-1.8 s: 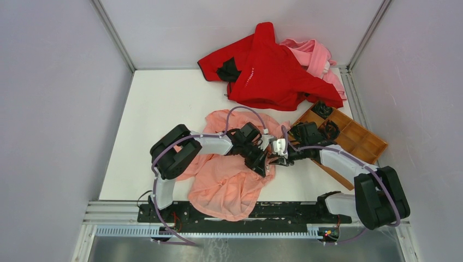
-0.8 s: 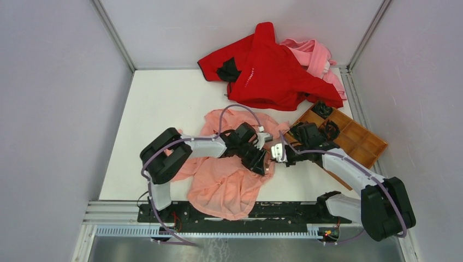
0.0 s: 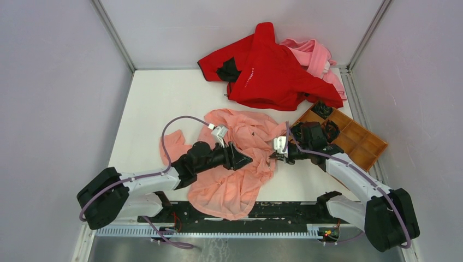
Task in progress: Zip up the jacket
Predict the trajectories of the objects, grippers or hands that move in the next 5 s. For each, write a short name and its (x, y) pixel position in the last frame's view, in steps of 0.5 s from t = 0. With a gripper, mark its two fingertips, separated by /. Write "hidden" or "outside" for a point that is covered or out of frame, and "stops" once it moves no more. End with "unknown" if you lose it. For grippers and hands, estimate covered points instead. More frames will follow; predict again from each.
robot's left gripper: (246, 156)/(252, 159) (255, 173)/(260, 174) (263, 179)/(268, 177) (267, 174)/(270, 172) (267, 171)/(269, 169) stops

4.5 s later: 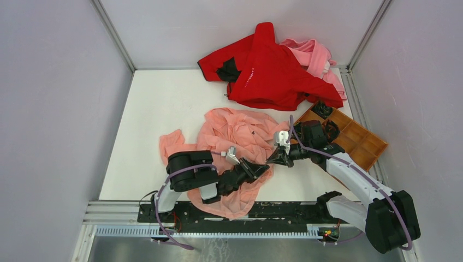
salmon pink jacket: (227, 159) (227, 159) (228, 158) (230, 157) (234, 151) (245, 127) (251, 128) (243, 138) (239, 143) stops
robot's left gripper: (268, 166)/(269, 166) (267, 168)/(267, 168) (265, 170)/(265, 170) (266, 165)/(266, 165) (261, 164)/(261, 164) (251, 137)/(251, 137) (239, 148)/(239, 148) (221, 175)/(221, 175) (218, 157)/(225, 157) (239, 133)/(249, 138) (251, 129)/(261, 137)
robot's right gripper: (266, 161)/(266, 161) (269, 153)/(269, 153) (274, 136)/(274, 136) (269, 103)/(269, 103) (267, 76)/(267, 76) (269, 38)/(269, 38) (272, 68)/(272, 68) (271, 112)/(271, 112) (263, 126)/(263, 126) (261, 129)/(261, 129) (261, 130)/(261, 130)

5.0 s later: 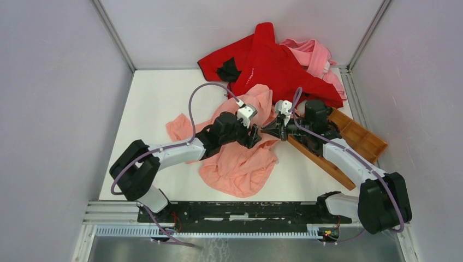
salmon pink jacket: (237, 143) (237, 143) (237, 143) (236, 143) (235, 145) (232, 148) (231, 151) (232, 150) (230, 152) (231, 154) (233, 156)
robot's left gripper: (251, 129)/(260, 137) (252, 135)/(252, 135) (247, 132)/(258, 141) (254, 137)/(254, 137) (248, 136)/(248, 136) (237, 144)/(237, 144) (233, 145)/(233, 145) (233, 145)/(233, 145) (233, 146)/(238, 150) (231, 141)/(242, 148) (226, 139)/(241, 149)
robot's right gripper: (261, 130)/(261, 130) (265, 125)/(265, 125) (266, 124)/(266, 124) (265, 124)/(265, 124) (272, 114)/(272, 114) (281, 103)/(281, 103) (290, 91)/(290, 91) (296, 85)/(296, 85) (282, 100)/(282, 100) (273, 175)/(273, 175) (281, 143)/(280, 130)

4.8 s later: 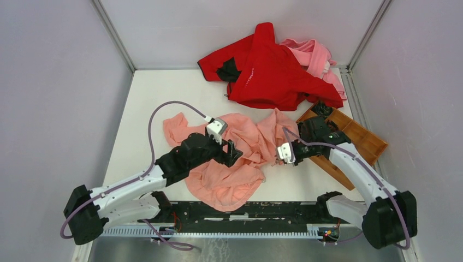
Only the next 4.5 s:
robot's left gripper: (228, 142)/(242, 151) (228, 141)/(243, 149) (230, 104)/(249, 111) (231, 87)/(250, 95) (229, 94)/(246, 103) (230, 99)/(248, 108) stops
robot's right gripper: (276, 159)/(275, 156) (283, 129)/(288, 113) (316, 93)/(335, 83) (344, 61)/(375, 52) (343, 66)/(373, 58) (344, 72)/(373, 66) (343, 75)/(371, 69) stops

